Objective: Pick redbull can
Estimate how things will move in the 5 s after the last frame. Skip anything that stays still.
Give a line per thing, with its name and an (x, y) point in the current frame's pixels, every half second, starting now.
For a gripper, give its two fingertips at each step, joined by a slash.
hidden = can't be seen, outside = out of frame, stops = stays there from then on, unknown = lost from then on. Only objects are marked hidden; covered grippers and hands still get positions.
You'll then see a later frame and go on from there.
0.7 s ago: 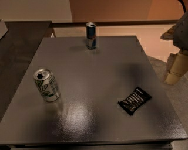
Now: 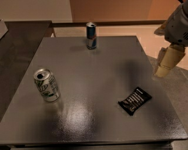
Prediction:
blue and silver Red Bull can: (91, 36) (91, 36) (91, 36) (91, 36) (91, 36) (91, 36) (91, 36) (91, 36) (91, 36) (94, 33) (96, 28)
robot gripper: (154, 78)/(155, 66) (139, 66)/(141, 56) (124, 54)/(127, 47) (115, 46)/(118, 39) (106, 42)/(109, 35) (97, 40)/(100, 33) (88, 41)/(92, 35) (87, 40)/(89, 35) (85, 39)/(87, 35) (88, 36)/(90, 32) (90, 30)/(92, 27)

